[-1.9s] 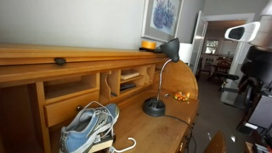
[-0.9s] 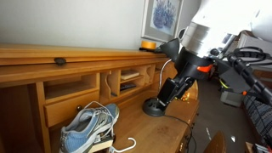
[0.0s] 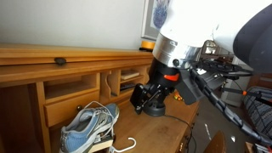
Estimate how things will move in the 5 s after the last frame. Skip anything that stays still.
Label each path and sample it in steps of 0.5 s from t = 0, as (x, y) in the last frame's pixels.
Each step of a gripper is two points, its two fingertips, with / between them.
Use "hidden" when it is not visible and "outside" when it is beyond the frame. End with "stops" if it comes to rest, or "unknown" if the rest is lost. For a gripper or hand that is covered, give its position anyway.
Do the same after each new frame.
blue and white sneaker: (88, 130) (88, 130) (88, 130) (88, 130) (88, 130) (88, 130) (85, 131) (83, 131) (84, 129) (86, 124) (93, 119)
purple paperback book: (94, 139) (94, 139) (94, 139) (94, 139) (94, 139) (94, 139) (92, 139) (91, 138) (87, 139) (83, 139) (83, 139)
gripper: (158, 102)/(138, 111) (147, 98)/(126, 107) (125, 102)/(102, 111) (110, 109)/(85, 119) (103, 112)/(77, 122) (100, 113)/(74, 122) (100, 116)/(75, 124) (96, 118)/(82, 123) (98, 114)/(95, 115) (99, 111)/(96, 111) (105, 106)/(102, 106)

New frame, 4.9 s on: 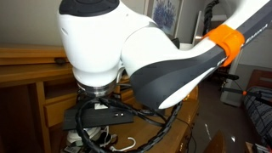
blue and white sneaker: (88, 121) (109, 115) (129, 109) (140, 108) (150, 109) (156, 115) (159, 124) (161, 129) (158, 129) stops
gripper: (102, 108)/(100, 108) (119, 99)/(116, 99) (138, 96)/(136, 96) (149, 99)/(147, 99) (158, 104)/(156, 104) (164, 109)/(162, 109) (167, 117)/(165, 117) (171, 122)/(165, 121) (171, 117)/(156, 115) (162, 113)/(145, 112) (150, 113)/(133, 116)

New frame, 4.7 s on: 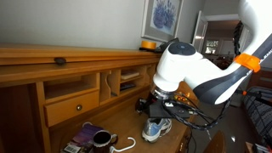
dark brown mug: (104, 143) (104, 143) (104, 143) (104, 143) (104, 143) (102, 142) (101, 142) (102, 138) (112, 128) (133, 119) (153, 109)
gripper: (158, 114)/(140, 114) (145, 114)/(128, 118) (132, 116)/(117, 124) (123, 120)/(108, 130) (115, 127)/(102, 137) (107, 134)/(103, 136) (106, 134)/(104, 136) (106, 129)/(104, 130) (119, 120)/(117, 121) (141, 109)/(140, 110) (159, 104)/(157, 104)

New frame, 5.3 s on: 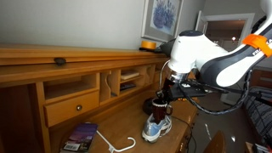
dark brown mug: (160, 110) (162, 110) (160, 112) (159, 113) (158, 113) (156, 113) (154, 116) (152, 116) stops
gripper: (166, 105)/(164, 105) (168, 106)/(166, 106) (167, 107)/(165, 107) (165, 108)/(163, 108) (164, 109)/(163, 109) (161, 109)/(160, 109) (159, 112)/(158, 112) (158, 113)/(156, 113) (157, 114)/(155, 114) (161, 115)/(150, 116) (163, 110)/(147, 110)

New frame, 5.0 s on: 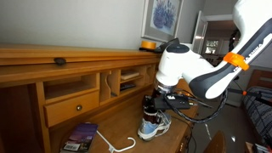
gripper: (163, 110)/(147, 110) (156, 105)/(140, 106) (136, 105)/(119, 111) (111, 123)/(94, 140) (97, 133)/outside (91, 136)/outside (92, 136)/outside (91, 135)/outside (87, 134)/outside (89, 135)/outside (95, 132)/outside

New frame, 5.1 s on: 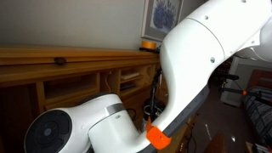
gripper: (96, 132)/outside (99, 133)/outside (100, 133)/outside (100, 135)/outside (98, 136)/outside (97, 136)/outside (97, 136)/outside (94, 137)/outside (89, 138)/outside (85, 139)/outside (83, 143)/(78, 151)

